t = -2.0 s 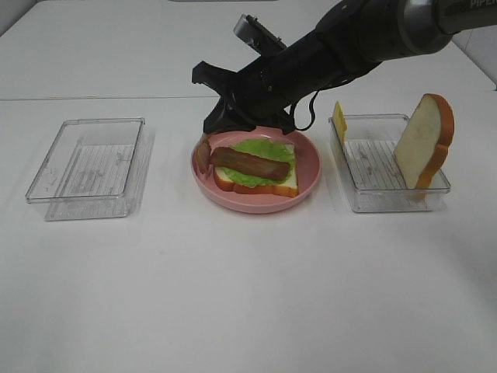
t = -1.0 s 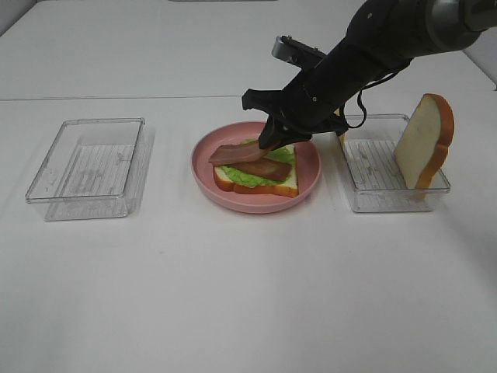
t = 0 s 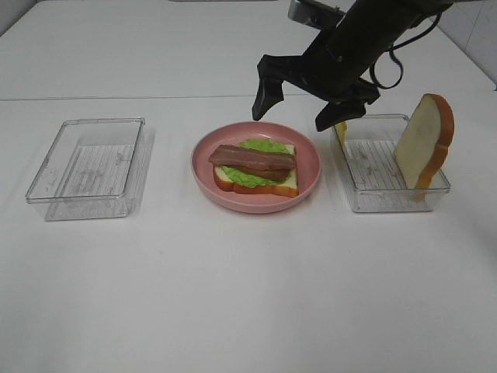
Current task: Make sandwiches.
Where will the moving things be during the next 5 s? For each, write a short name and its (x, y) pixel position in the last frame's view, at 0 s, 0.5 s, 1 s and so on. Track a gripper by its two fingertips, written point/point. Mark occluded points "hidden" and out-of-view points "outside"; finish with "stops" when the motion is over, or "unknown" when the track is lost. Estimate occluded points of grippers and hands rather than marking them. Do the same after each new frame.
yellow cheese slice: (340, 126) (340, 126) (340, 126) (340, 126) (340, 126) (340, 126) (340, 126) (342, 127) (345, 108) (334, 76) (260, 95)
black robot gripper: (256, 120)/(318, 131) (282, 105)/(346, 102) (296, 104)/(359, 101) (303, 113)/(363, 119) (308, 129)/(352, 133) (315, 130)/(345, 132) (323, 130)/(344, 130) (332, 130)/(339, 130) (337, 100)/(341, 99) (328, 67)/(332, 68) (260, 84)/(263, 89)

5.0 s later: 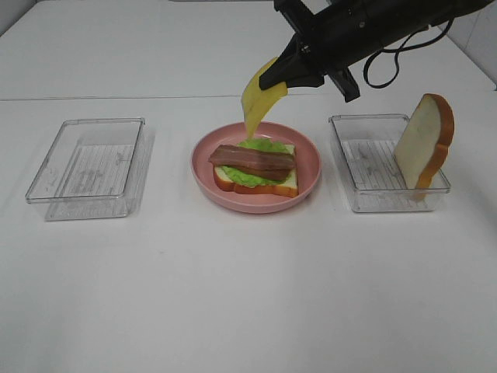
yellow cheese slice: (260, 95) (243, 123) (244, 139) (255, 147) (262, 162) stops
white bread slice: (424, 145) (424, 145) (424, 145) (424, 145) (424, 145) (424, 145) (424, 145) (424, 145) (424, 145) (414, 132) (399, 110)
black robot gripper: (260, 84)/(263, 89) (240, 113)/(243, 117) (237, 128)/(246, 133) (237, 130)/(270, 138) (258, 122)/(299, 138) (295, 76)/(359, 88) (362, 87)/(437, 83) (404, 94)/(480, 99) (404, 125)/(475, 130) (401, 124)/(455, 127) (394, 105)/(433, 108)

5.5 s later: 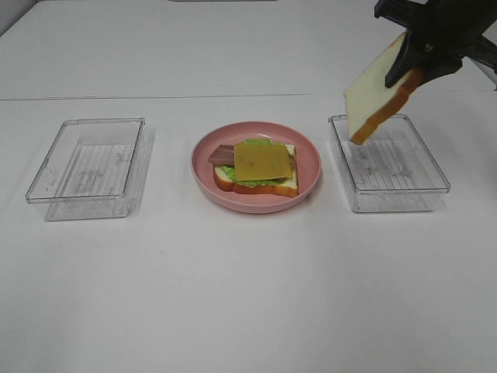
white bread slice: (383, 89) (315, 93) (268, 104) (252, 122) (248, 134) (250, 142) (253, 151) stops
black robot gripper: (388, 86)/(411, 88) (321, 94)/(344, 97) (274, 104)/(297, 110) (258, 120)/(279, 129) (252, 129)/(278, 142) (252, 133)/(288, 152) (252, 137)/(297, 162) (306, 95)/(362, 108) (386, 72)/(446, 79) (405, 85)/(469, 89) outside

